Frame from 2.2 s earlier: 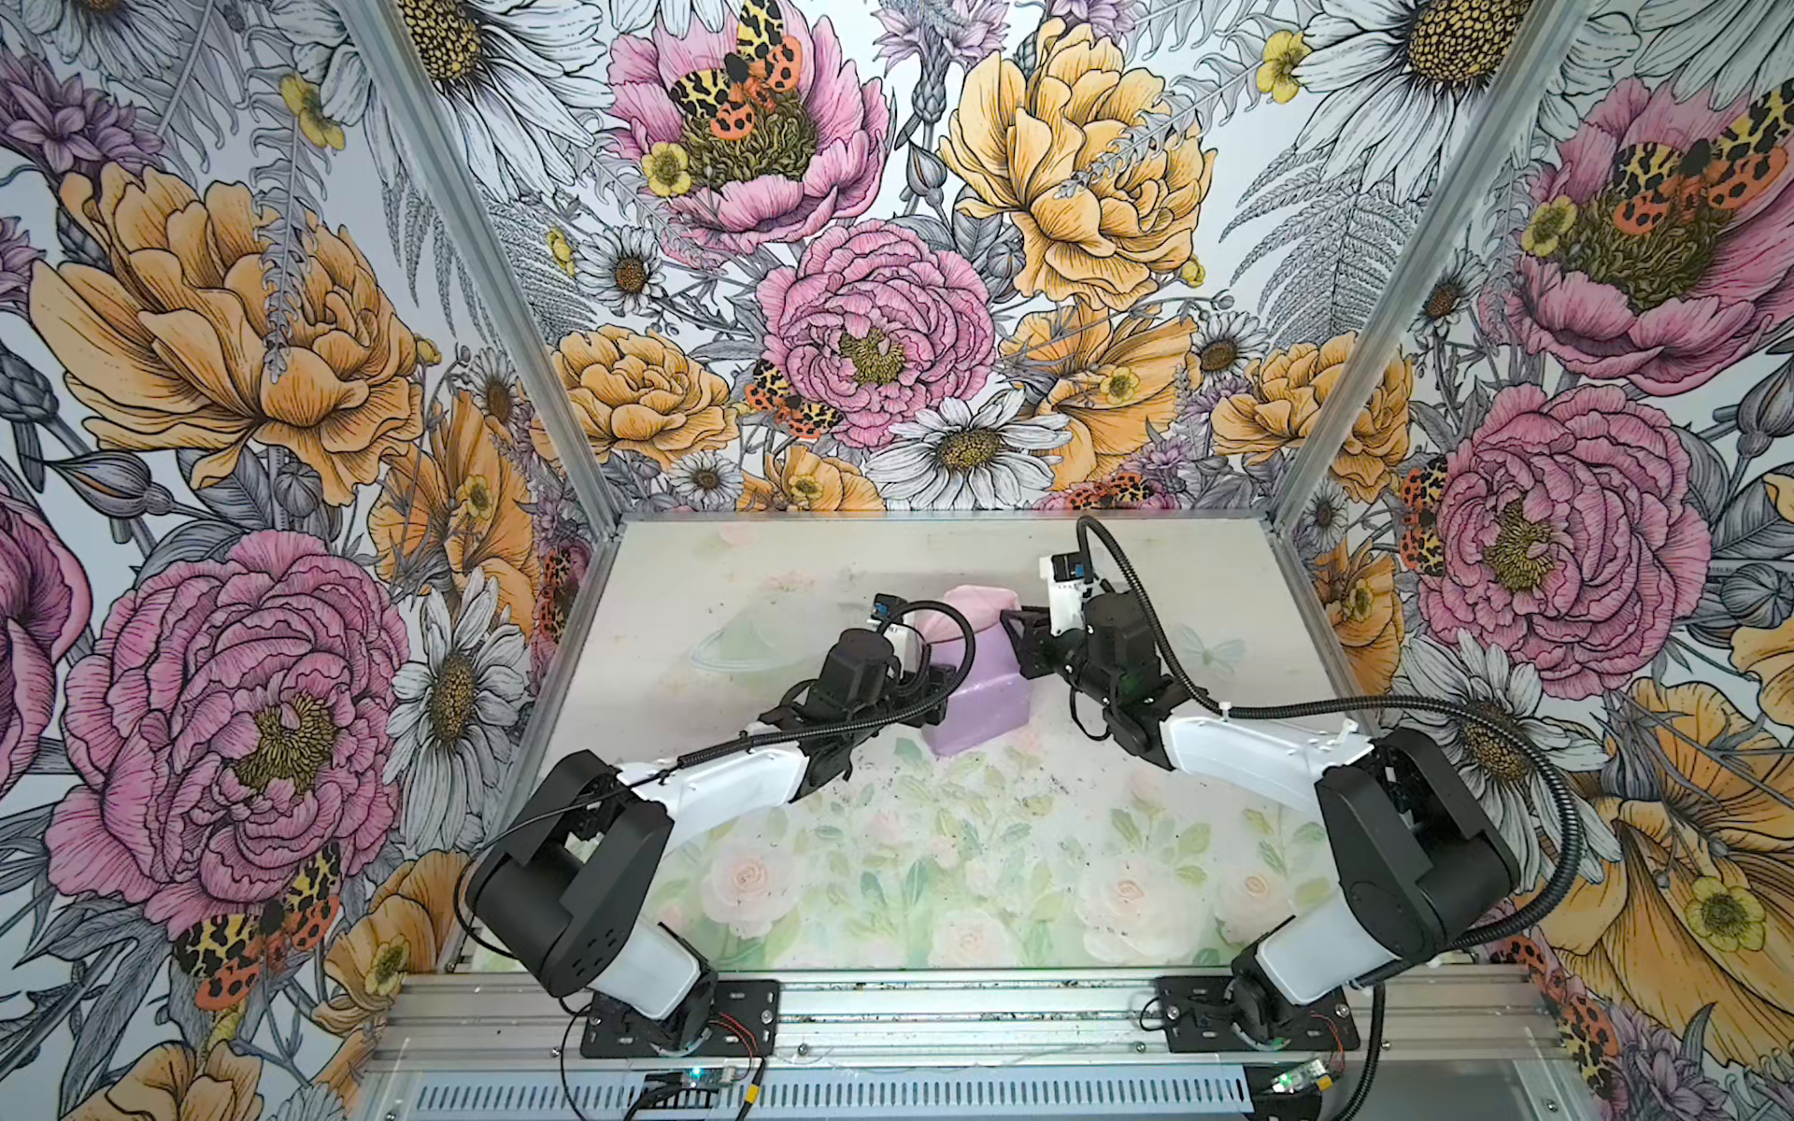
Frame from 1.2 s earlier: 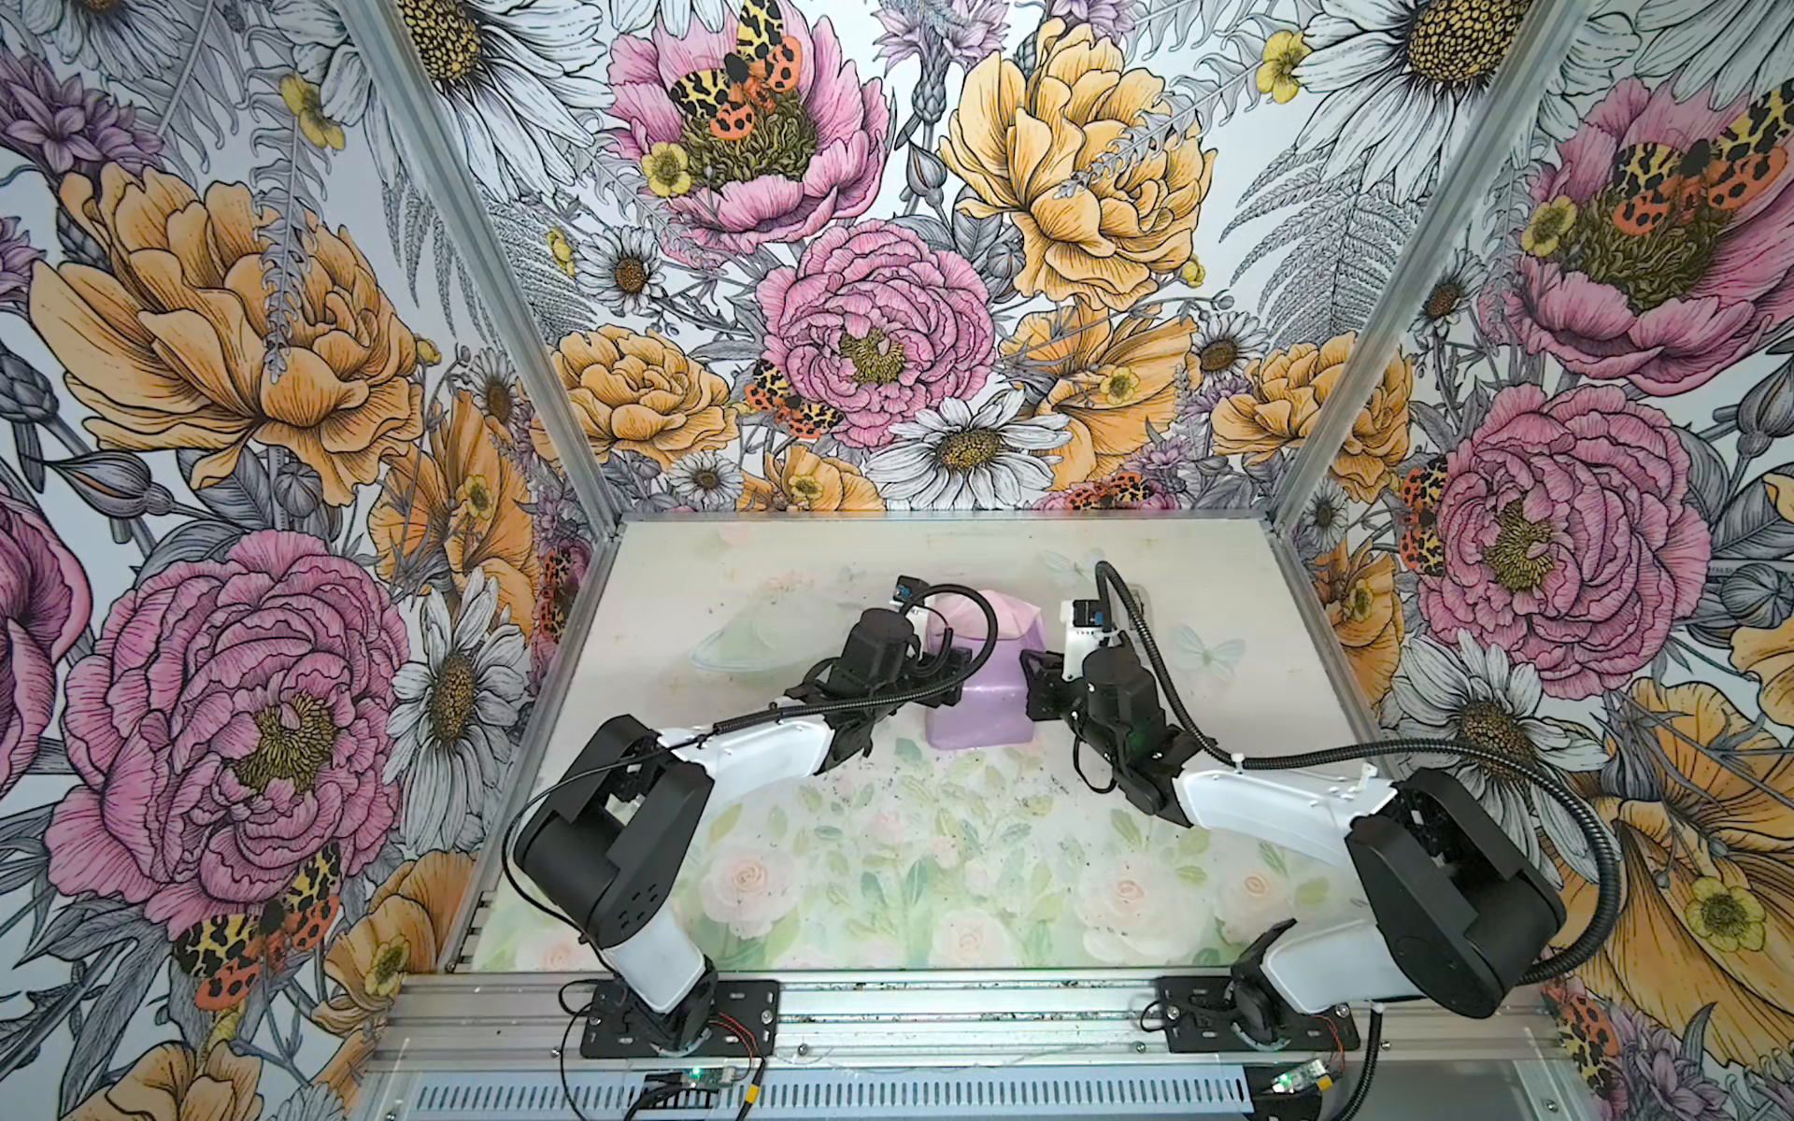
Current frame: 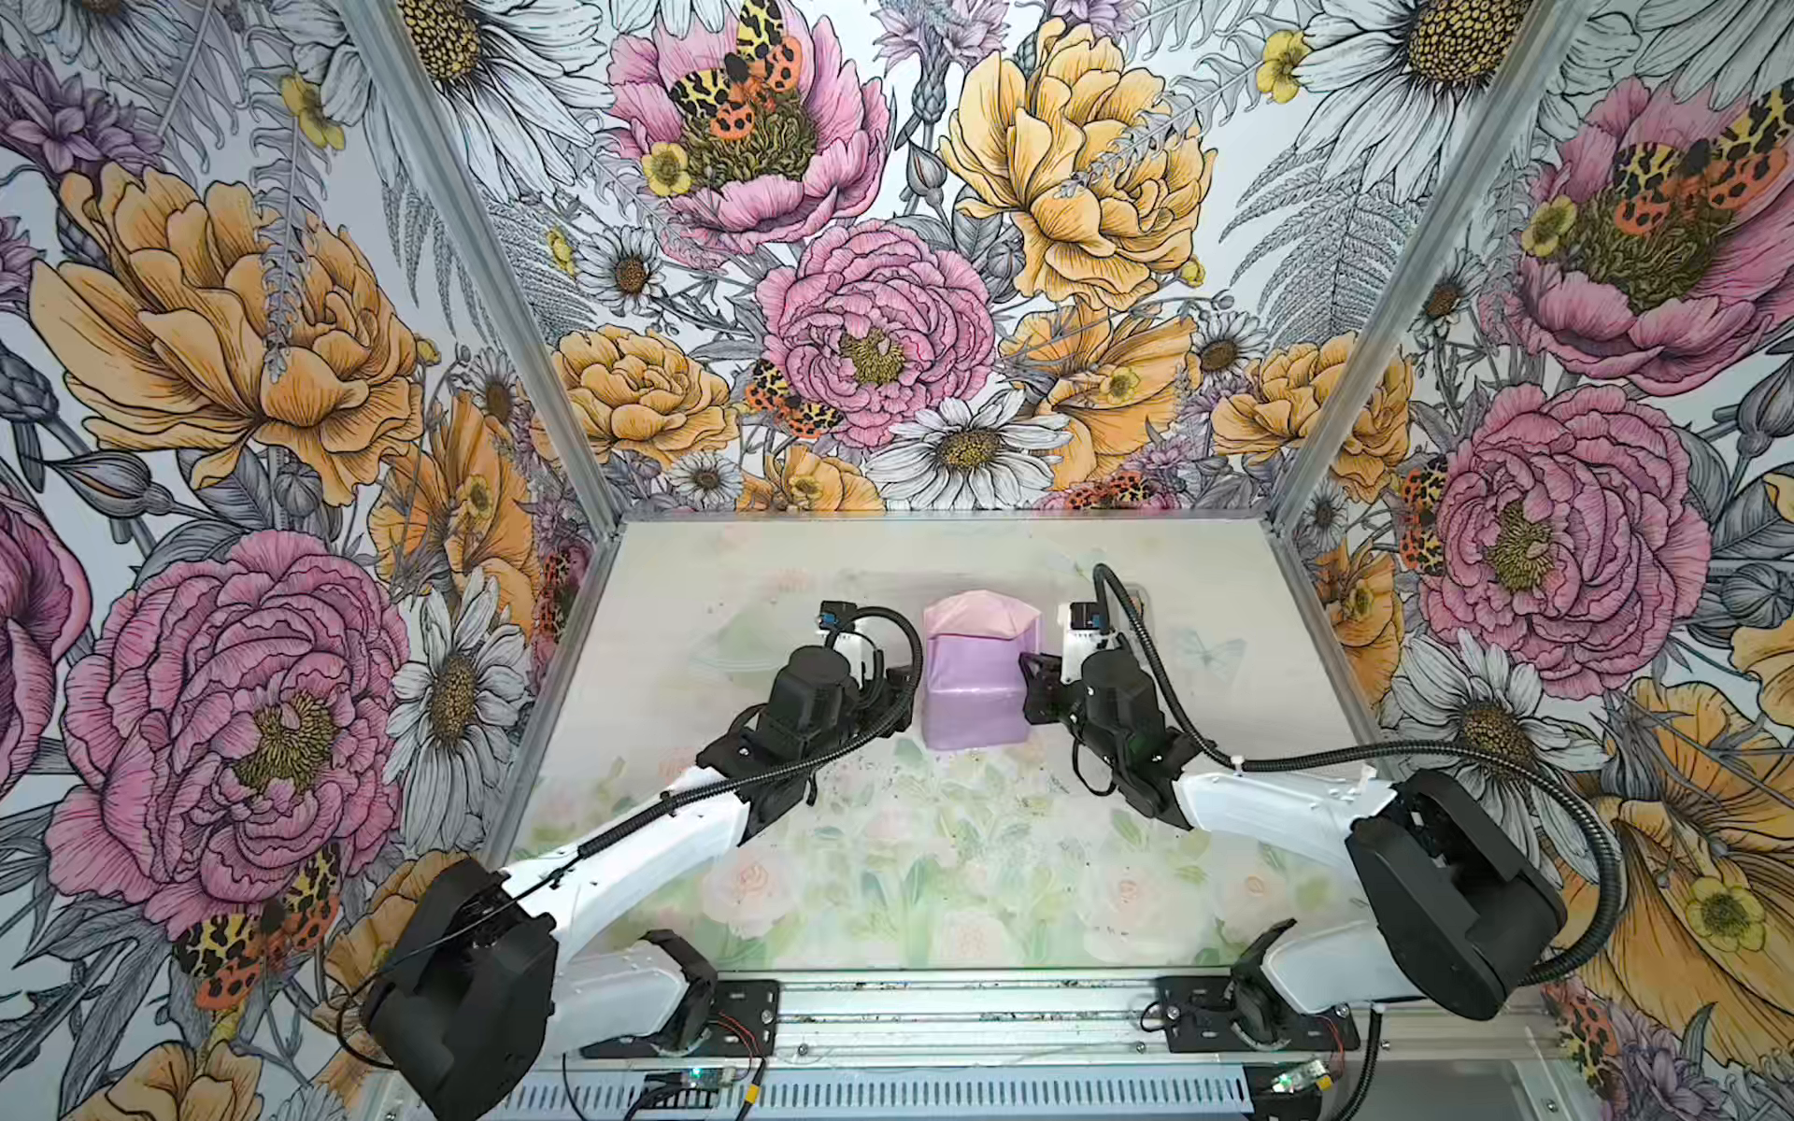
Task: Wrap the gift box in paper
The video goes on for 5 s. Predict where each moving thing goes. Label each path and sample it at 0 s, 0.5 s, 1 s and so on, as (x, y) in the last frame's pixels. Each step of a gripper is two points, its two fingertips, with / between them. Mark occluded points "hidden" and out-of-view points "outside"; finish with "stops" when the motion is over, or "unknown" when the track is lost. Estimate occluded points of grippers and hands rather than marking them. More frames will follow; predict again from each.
robot's left gripper: (865, 667)/(917, 671) (893, 669)/(940, 673) (906, 664)/(940, 666) (923, 658)/(939, 658) (928, 653)/(929, 653) (926, 652)/(934, 651) (918, 627)/(930, 628) (868, 636)/(881, 635) (882, 647)/(893, 646) (902, 653)/(911, 652) (905, 642)/(912, 641)
robot's right gripper: (1021, 658)/(1027, 658) (1021, 658)/(1026, 658) (1021, 659)/(1026, 658) (1018, 661)/(1022, 660) (1018, 661)/(1022, 661) (1018, 661)/(1022, 661) (1011, 661)/(1023, 661) (1056, 647)/(1078, 644) (1055, 645)/(1078, 646) (1026, 649)/(1048, 648) (1017, 649)/(1039, 647)

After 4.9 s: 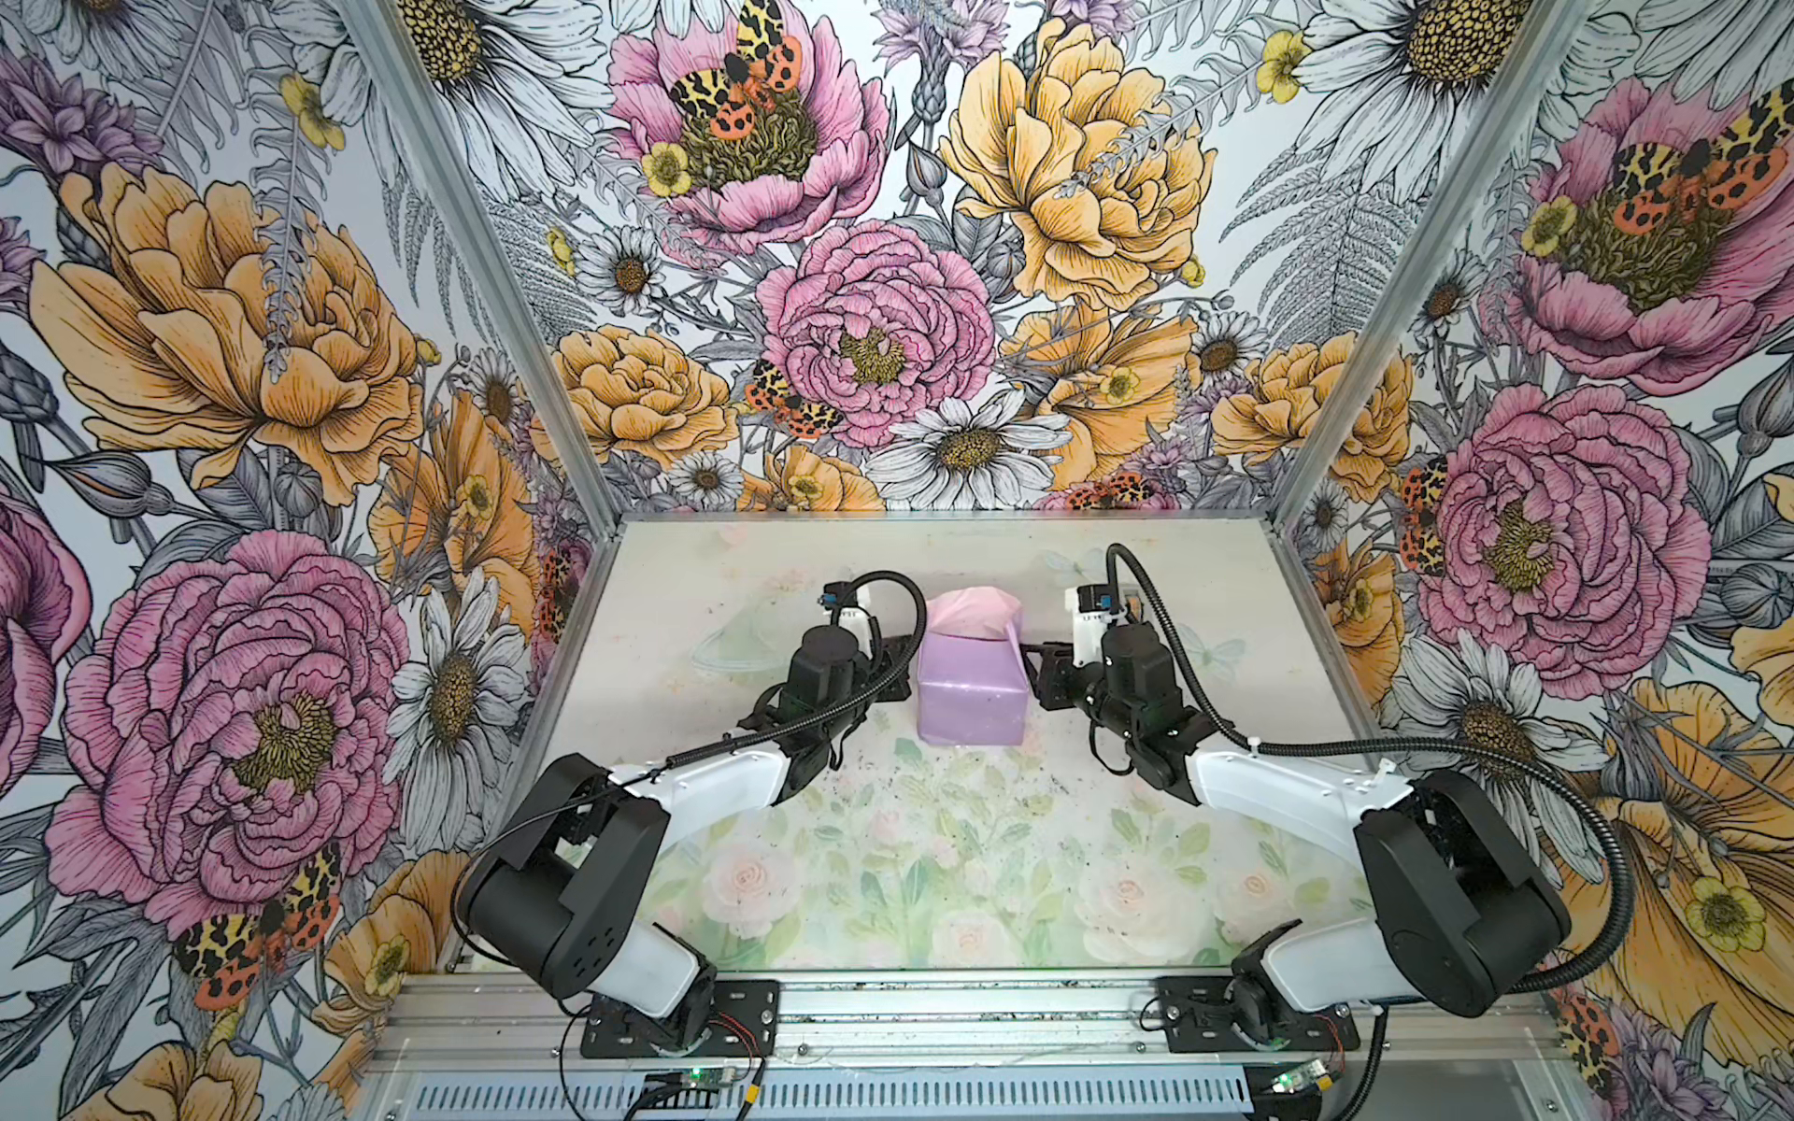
robot's right gripper: (1020, 649)/(1041, 648) (1005, 662)/(1027, 657) (1008, 674)/(1028, 667) (1035, 630)/(1058, 626) (1006, 638)/(1028, 632) (996, 642)/(1022, 632) (982, 665)/(1006, 653) stops

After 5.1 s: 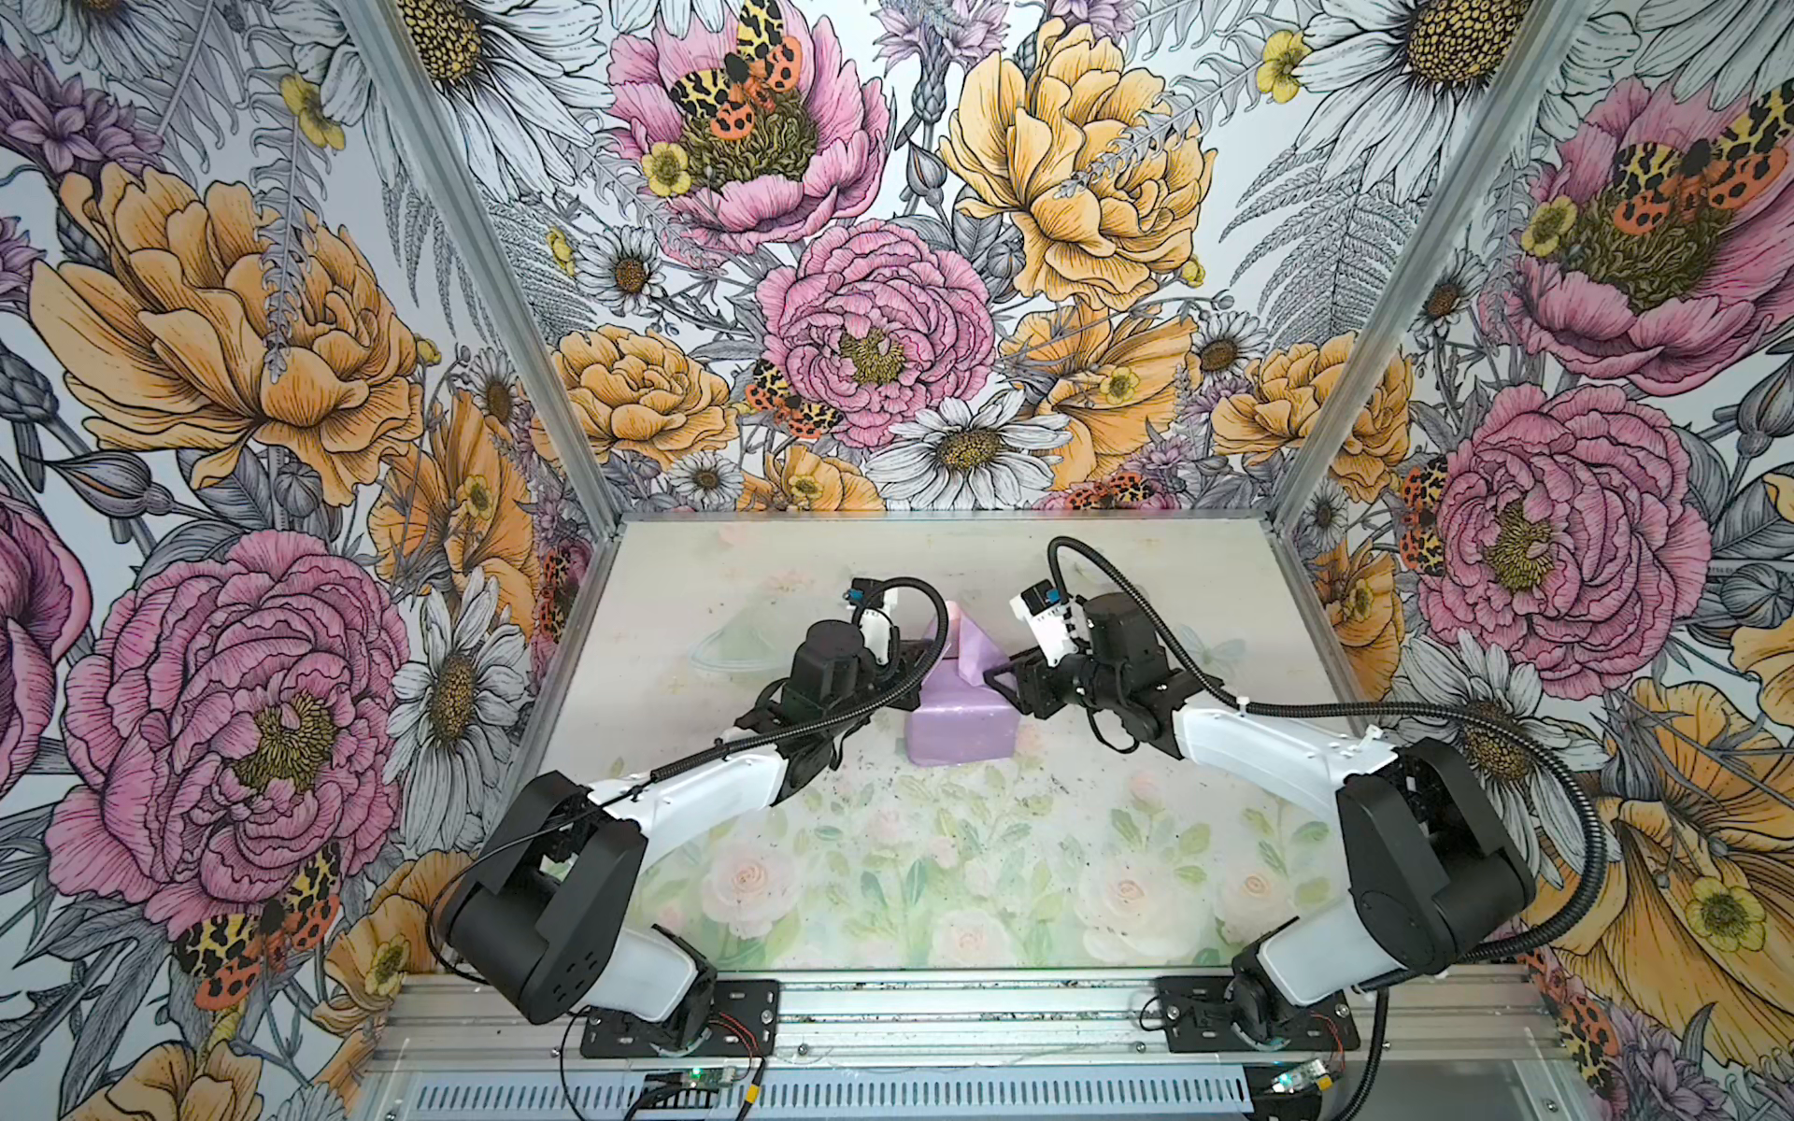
robot's right gripper: (986, 677)/(1008, 664) (985, 678)/(1008, 664) (978, 668)/(1003, 653) (967, 666)/(993, 650) (969, 667)/(995, 649) (984, 665)/(1012, 645) (989, 665)/(1020, 645) (992, 680)/(1018, 646) (972, 683)/(988, 652) (979, 675)/(981, 670) (979, 688)/(979, 687)

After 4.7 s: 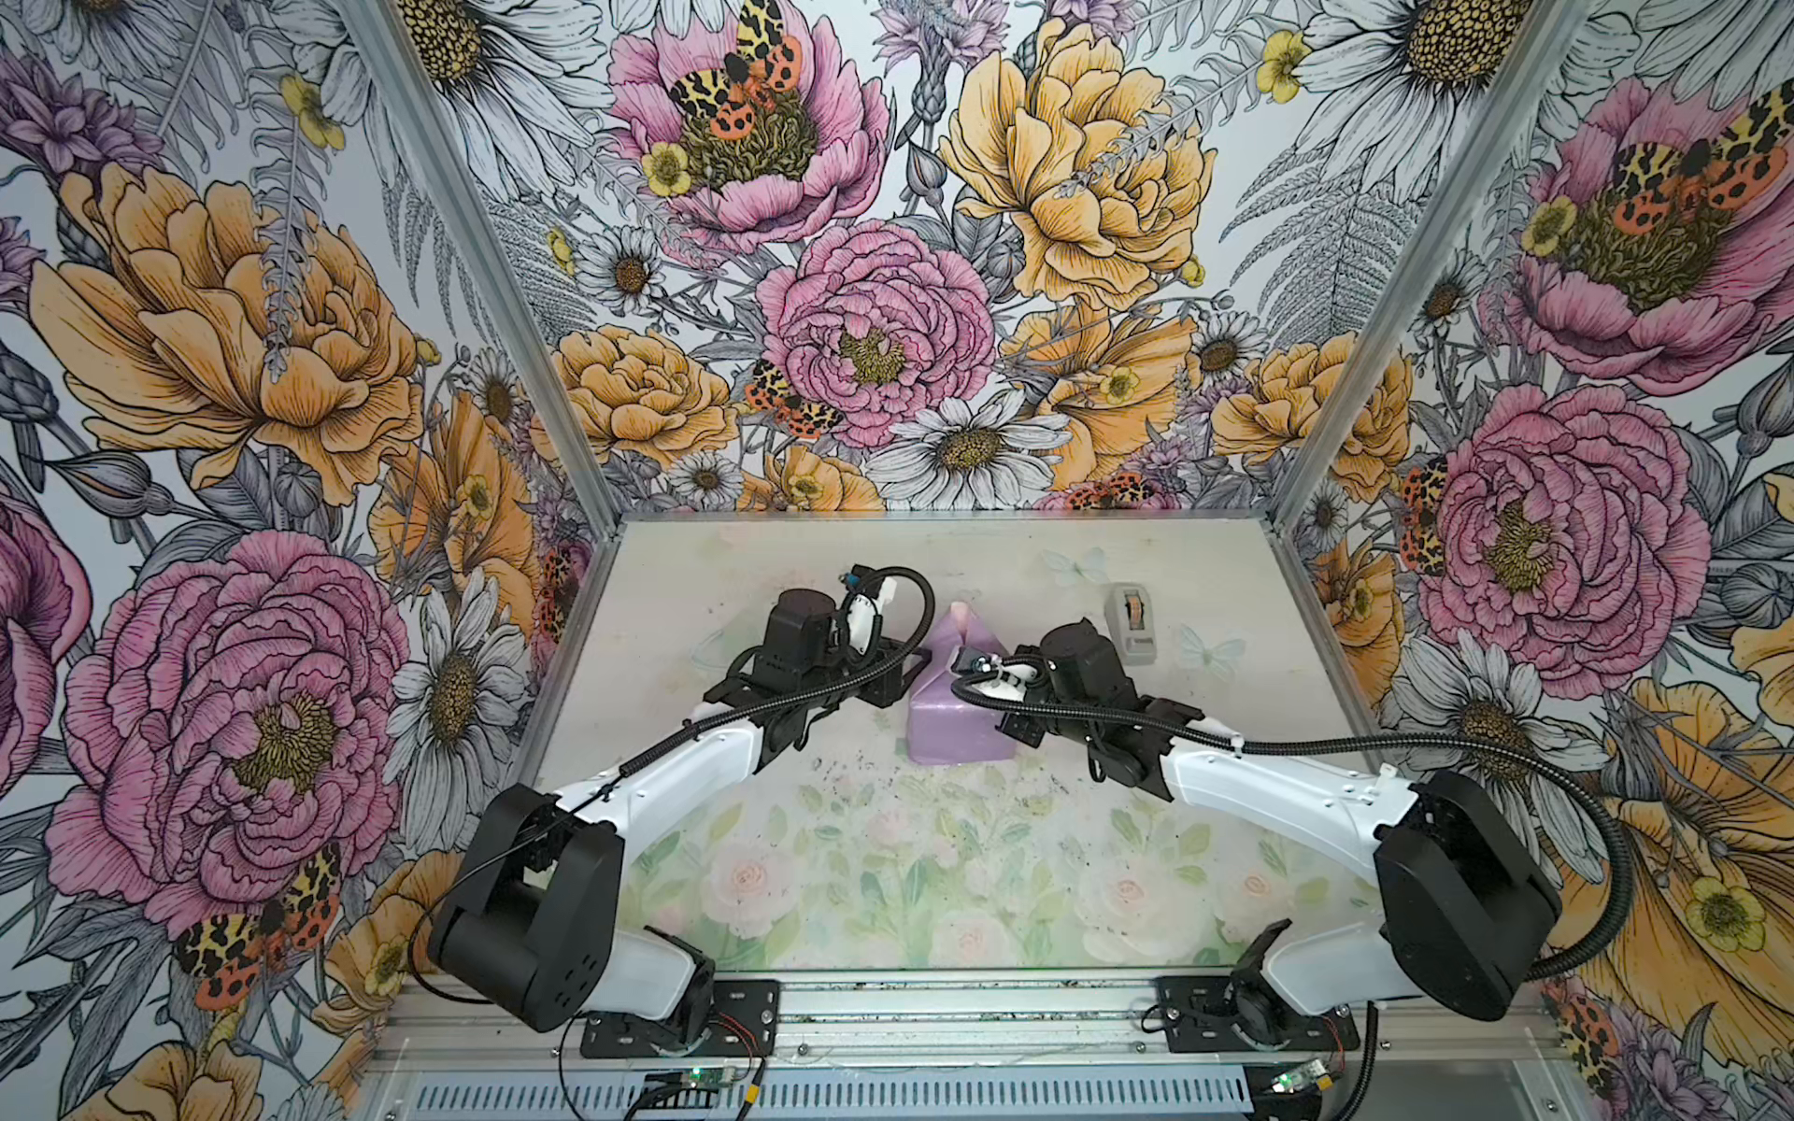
robot's left gripper: (907, 648)/(930, 656) (911, 646)/(935, 655) (914, 623)/(939, 636) (914, 652)/(937, 666) (913, 652)/(936, 669) (915, 650)/(938, 669) (922, 652)/(947, 672) (950, 626)/(972, 646) (957, 643)/(974, 661) stops
robot's right gripper: (981, 677)/(982, 676) (976, 699)/(985, 677) (996, 641)/(1018, 617) (980, 659)/(1001, 635) (972, 673)/(994, 643) (960, 674)/(978, 643) (960, 671)/(969, 652) (959, 673)/(967, 653) (960, 682)/(972, 652) (995, 678)/(1015, 651) (995, 670)/(1017, 653)

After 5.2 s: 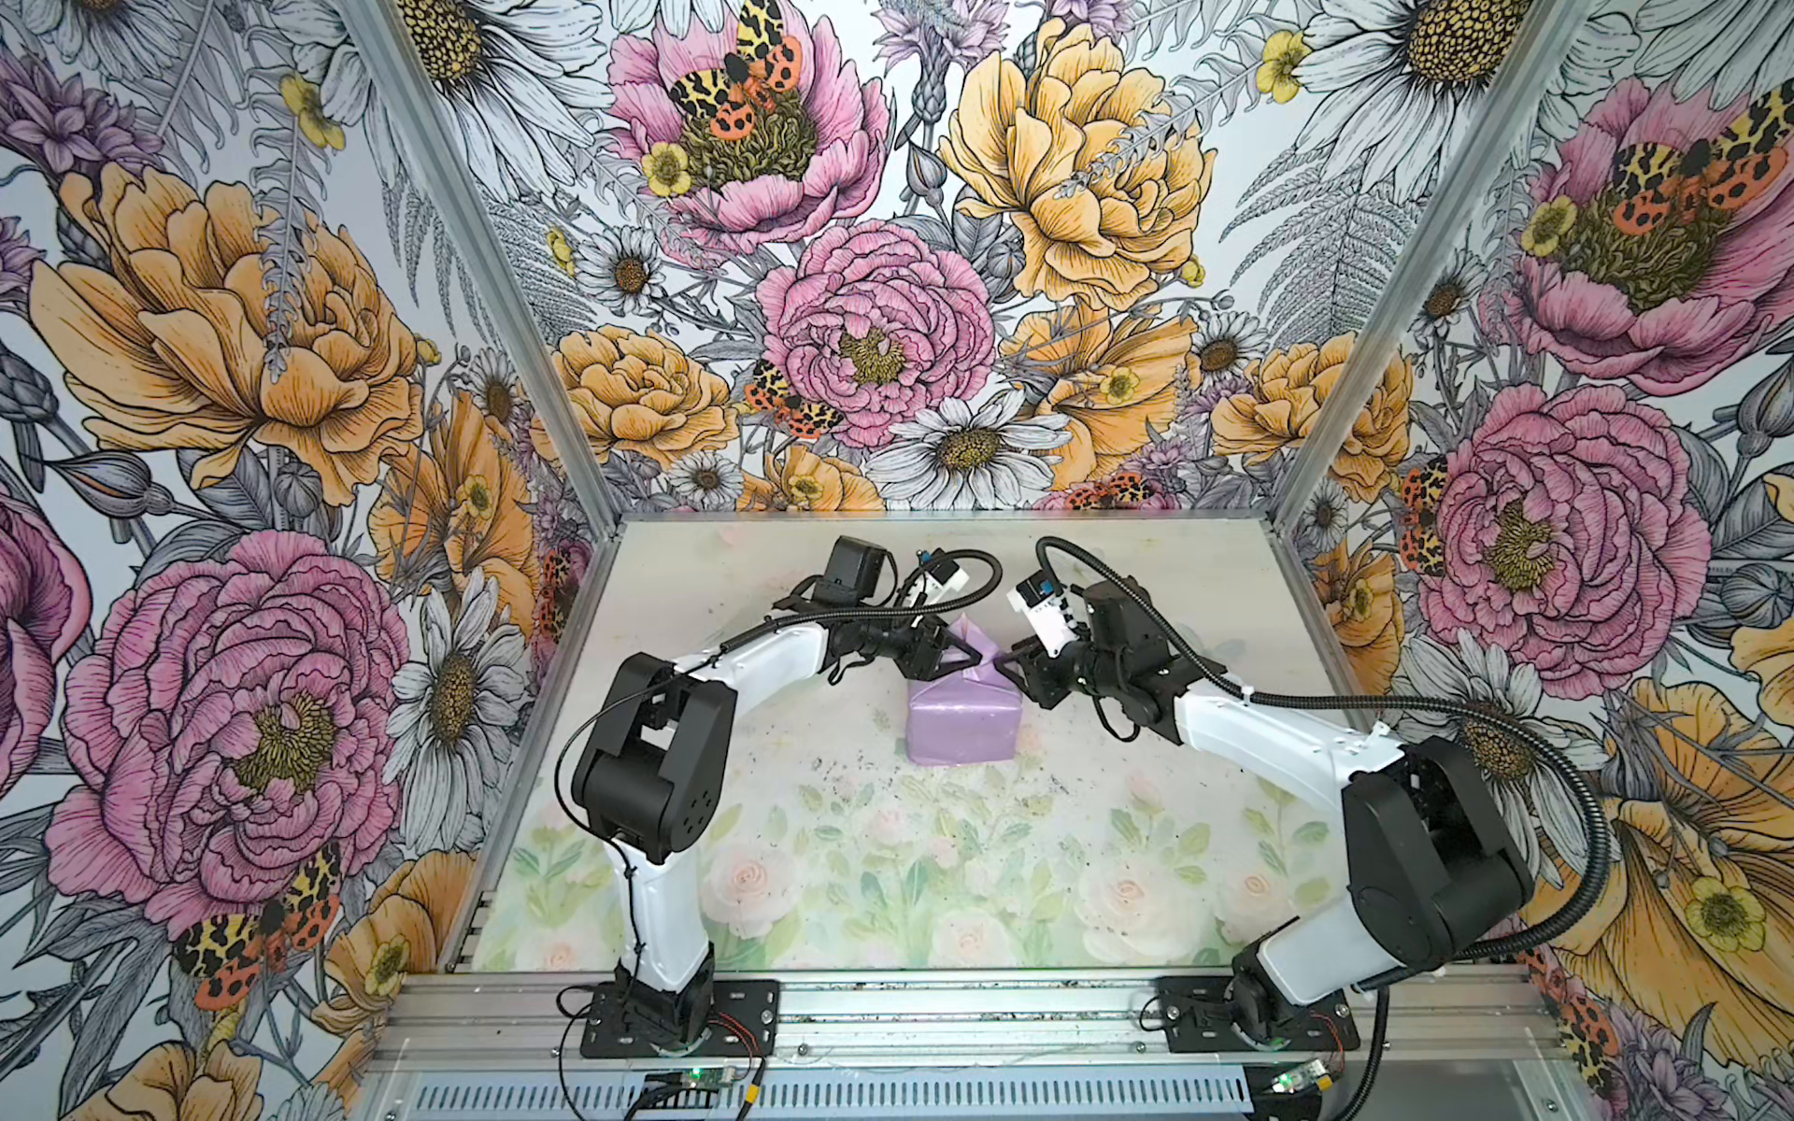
robot's left gripper: (965, 643)/(980, 660) (968, 650)/(978, 661) (973, 652)/(975, 654) (970, 658)/(971, 658) (951, 653)/(951, 653) (942, 651)/(943, 651) (943, 658)/(944, 659) (923, 656)/(925, 657) stops
robot's right gripper: (996, 663)/(1013, 650) (993, 660)/(1013, 644) (1027, 677)/(1045, 667) (1008, 727)/(1018, 725) (1000, 695)/(1008, 694) (1002, 675)/(1026, 675) (976, 651)/(986, 652) (987, 683)/(1011, 688) (968, 691)/(992, 699) stops

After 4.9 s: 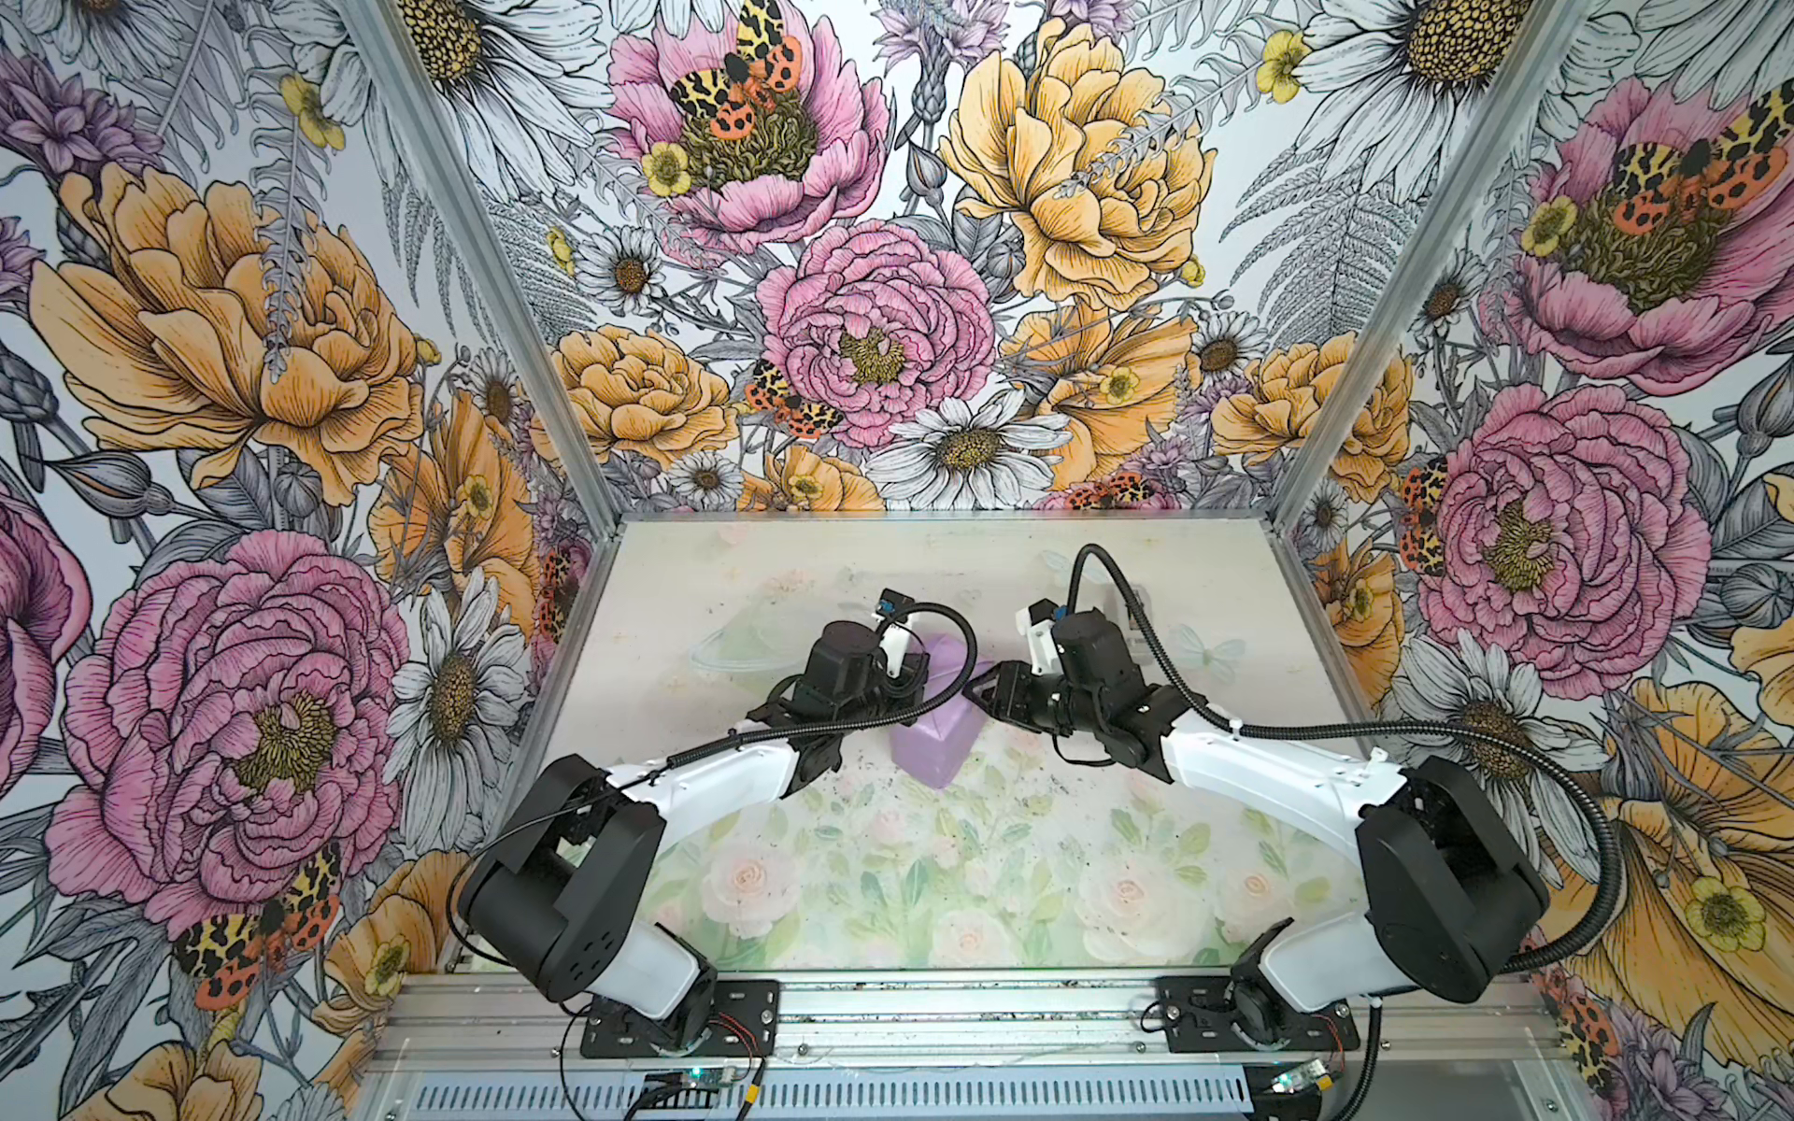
robot's left gripper: (926, 660)/(927, 661) (927, 661)/(930, 663) (927, 659)/(933, 662) (937, 670)/(950, 678) (949, 677)/(969, 692) (950, 680)/(976, 699) (953, 682)/(980, 703) (952, 682)/(980, 705) (945, 684)/(976, 708) (901, 672)/(938, 684) (901, 692)/(937, 703)

